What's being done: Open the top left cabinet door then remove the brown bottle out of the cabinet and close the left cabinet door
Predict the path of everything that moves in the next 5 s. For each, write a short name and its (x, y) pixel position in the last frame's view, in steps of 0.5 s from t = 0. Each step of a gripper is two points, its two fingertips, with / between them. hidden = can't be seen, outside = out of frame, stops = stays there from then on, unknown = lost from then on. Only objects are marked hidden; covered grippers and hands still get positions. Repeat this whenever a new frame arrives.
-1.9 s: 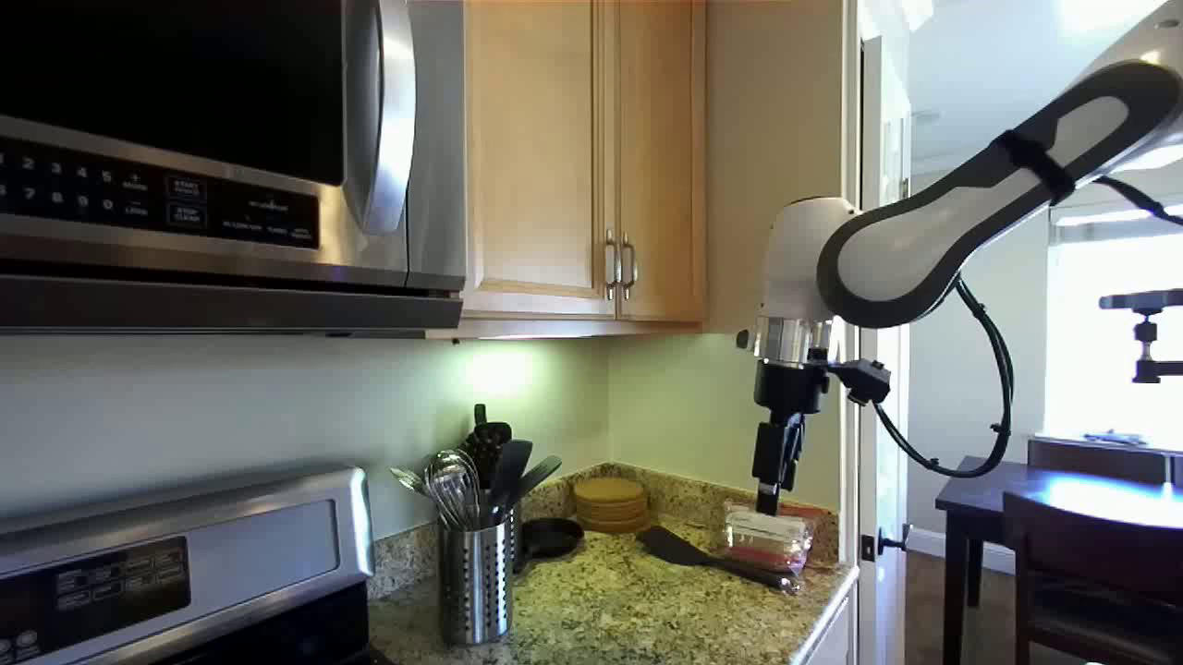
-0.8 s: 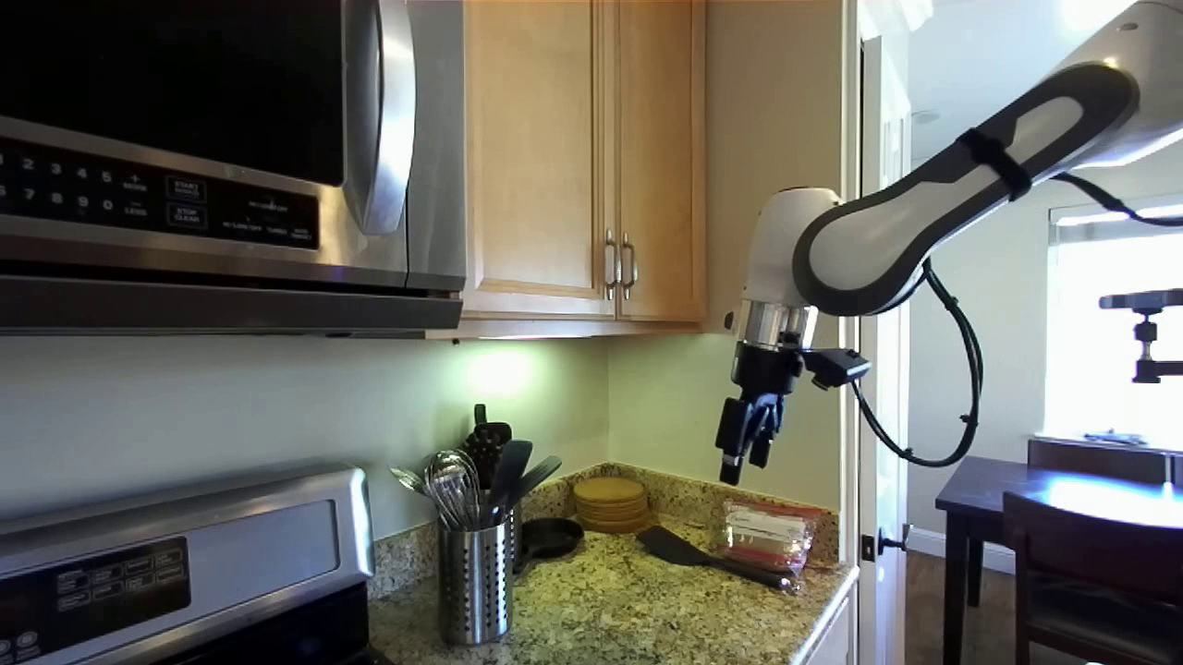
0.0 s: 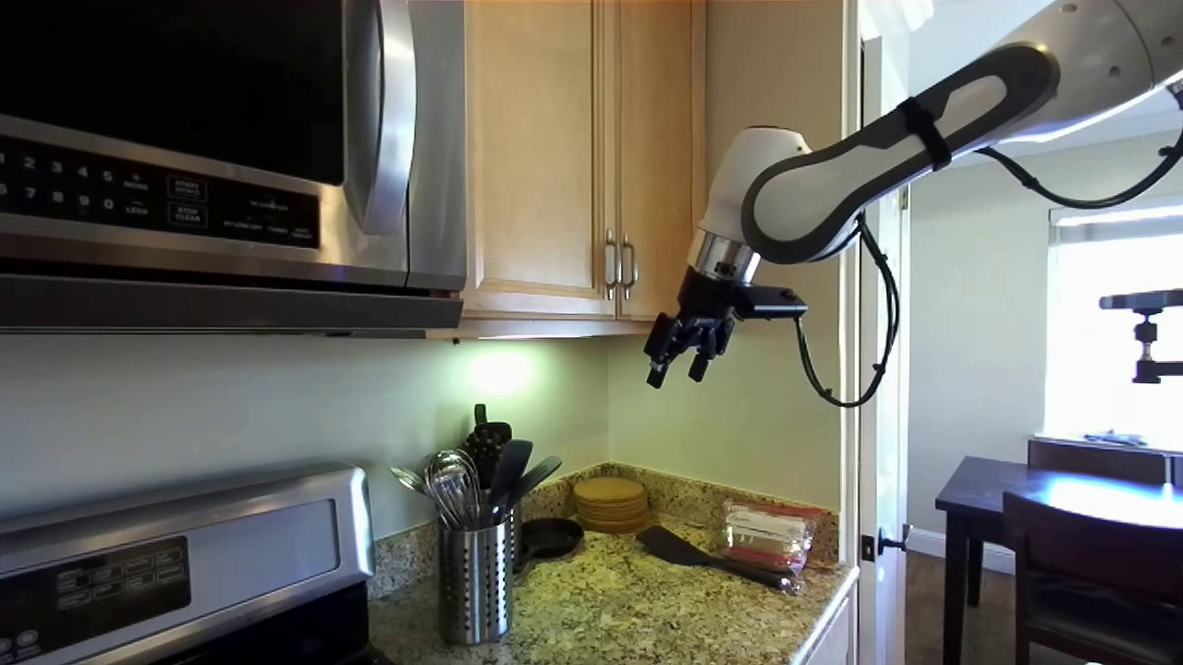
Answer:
wooden cabinet door with metal handle: (540, 157) (540, 157) (540, 157) (540, 157) (540, 157) (540, 157) (540, 157) (543, 157) (552, 157) (567, 157) (579, 157)
gripper: (693, 377)/(655, 384) (693, 378)/(655, 384) (674, 327)/(636, 329) (650, 292)/(613, 289) (627, 272)/(592, 267) (617, 269)/(596, 265) (616, 269)/(608, 268) (621, 268)/(615, 268) (641, 264)/(635, 265) (662, 259)/(654, 259) (689, 247)/(681, 248)

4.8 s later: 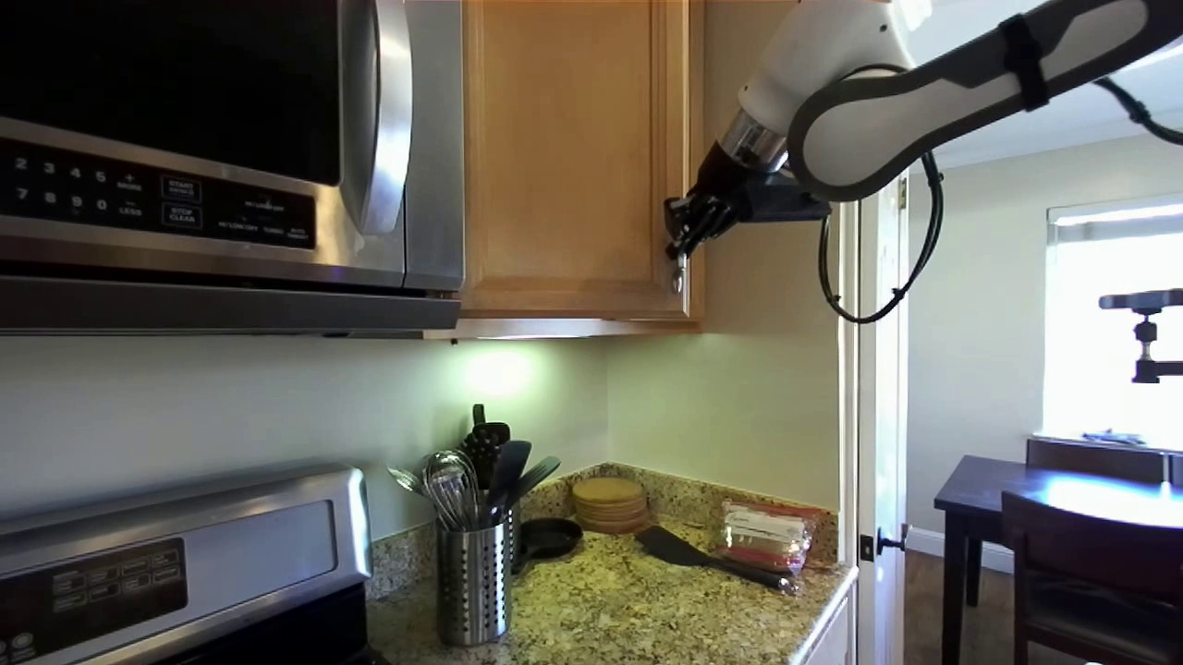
wooden cabinet door with metal handle: (577, 157) (584, 157) (591, 157) (591, 157) (591, 157) (591, 157) (591, 157) (588, 156) (562, 155) (538, 155) (535, 155)
gripper: (679, 253)/(671, 253) (696, 238)/(684, 238) (701, 251)/(669, 252) (748, 275)/(707, 285) (771, 270)/(737, 277) (754, 272)/(741, 273) (691, 282)/(691, 282) (653, 284)/(653, 284) (623, 278)/(623, 278) (643, 308)/(630, 307) (657, 329)/(628, 329)

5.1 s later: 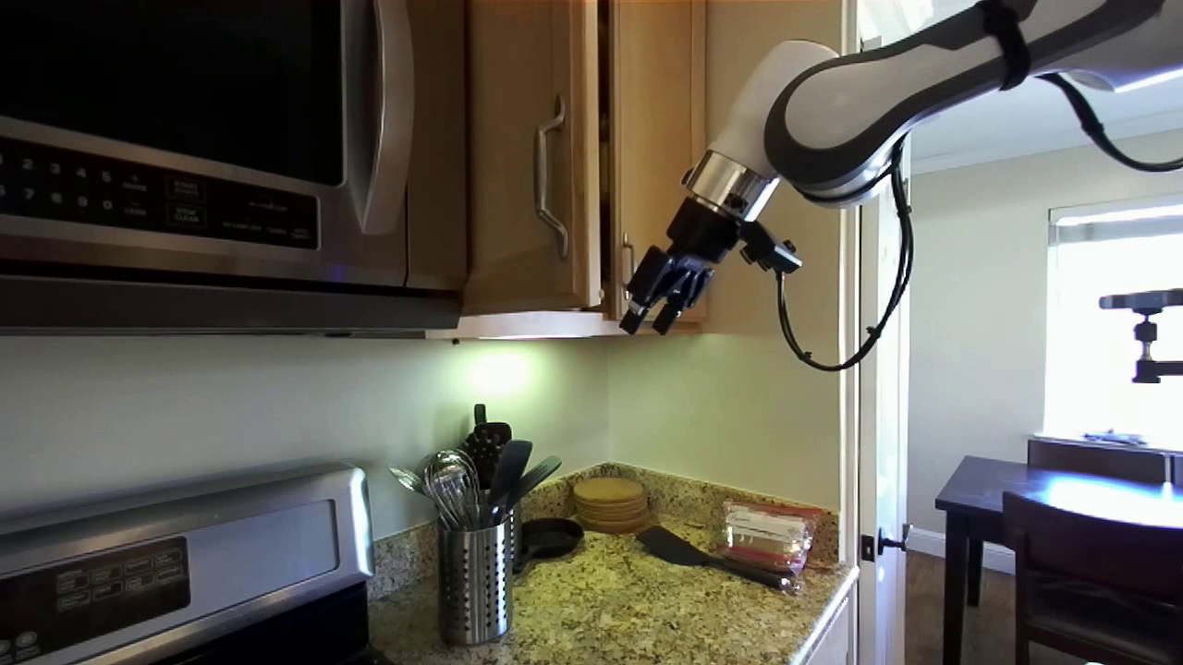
gripper: (657, 329)/(628, 329) (654, 321)/(623, 320) (626, 287)/(594, 286) (585, 273)/(554, 274) (574, 264)/(544, 266) (567, 260)/(538, 266) (557, 255)/(528, 263) (550, 265)/(520, 273) (548, 272)/(516, 279) (534, 273)/(512, 277) (531, 272)/(513, 275)

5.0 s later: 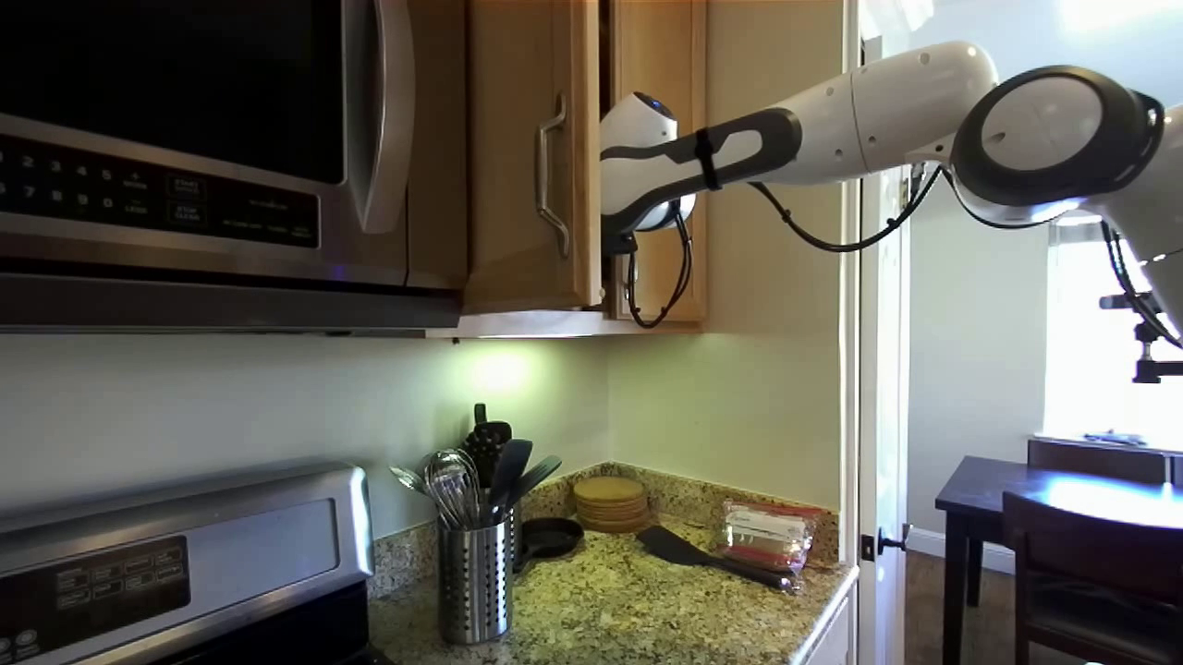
brown bottle with white cap: hidden hidden hidden hidden (571, 299) (584, 321) (597, 343) (601, 347) (601, 347) (609, 366) (619, 387)
gripper: (531, 272)/(513, 275) (529, 256)/(510, 258) (540, 238)/(521, 238) (563, 253)/(542, 253) (580, 304)/(557, 306) (593, 347)/(571, 350) (606, 338)/(585, 338) (611, 337)/(590, 337) (611, 337)/(590, 337) (611, 345)/(589, 346) (623, 368)/(602, 371)

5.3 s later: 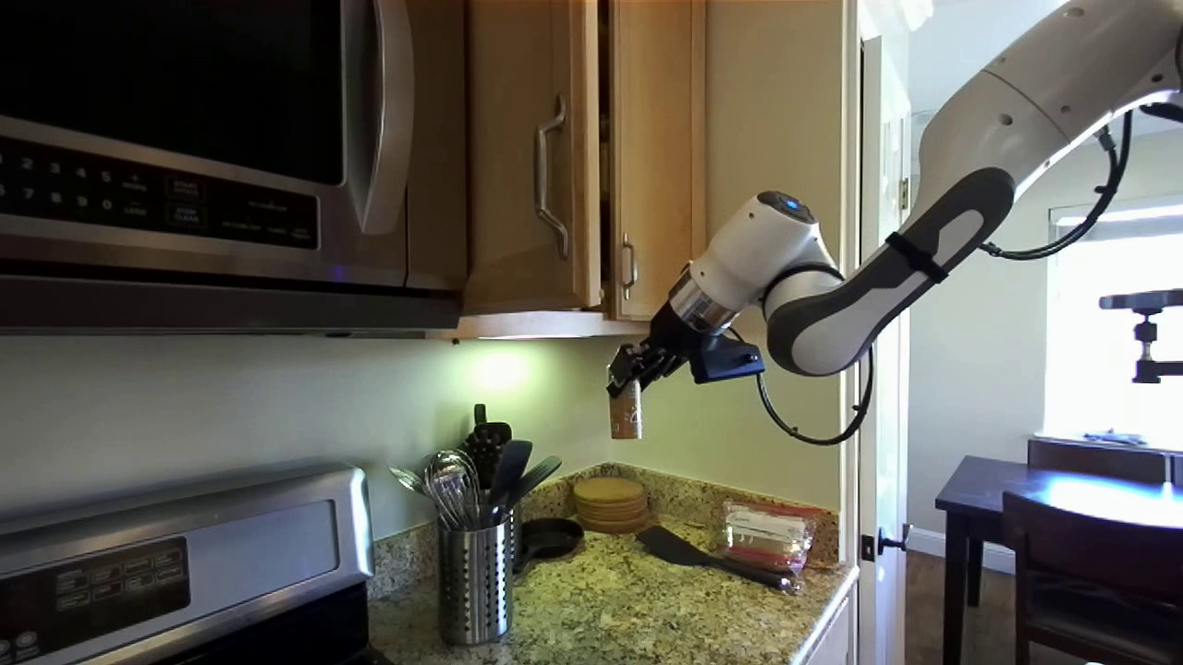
brown bottle with white cap: (625, 399) (618, 429) (609, 458) (598, 489) (588, 520) (585, 556) (589, 587) (594, 614) stops
gripper: (633, 387)/(612, 391) (630, 422)/(608, 426) (618, 442)/(597, 448) (607, 478)/(584, 485) (597, 507)/(574, 516) (596, 541)/(571, 551) (605, 580)/(580, 592) (610, 594)/(581, 608) (615, 561)/(569, 581) (628, 518)/(586, 536) (636, 504)/(596, 522)

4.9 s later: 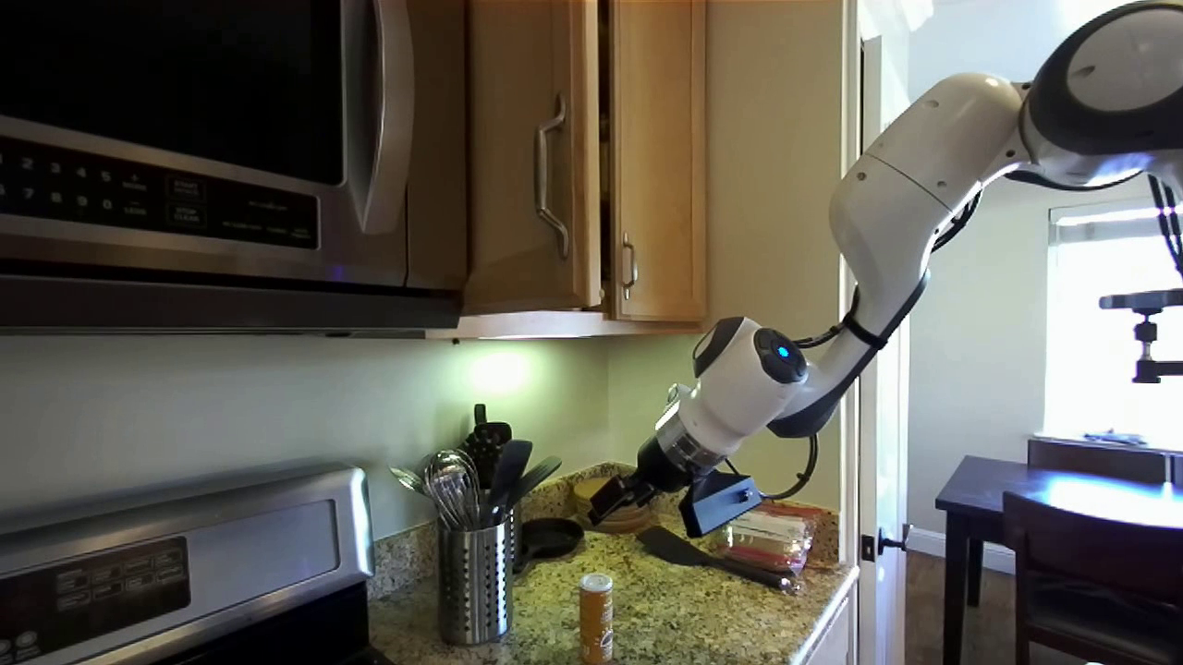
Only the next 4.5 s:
gripper: (636, 504)/(596, 522) (637, 505)/(596, 522) (637, 506)/(596, 523) (635, 480)/(596, 495) (639, 453)/(602, 461) (646, 471)/(607, 477) (631, 468)/(588, 468) (609, 450)/(562, 446) (613, 400)/(565, 391) (621, 371)/(574, 361)

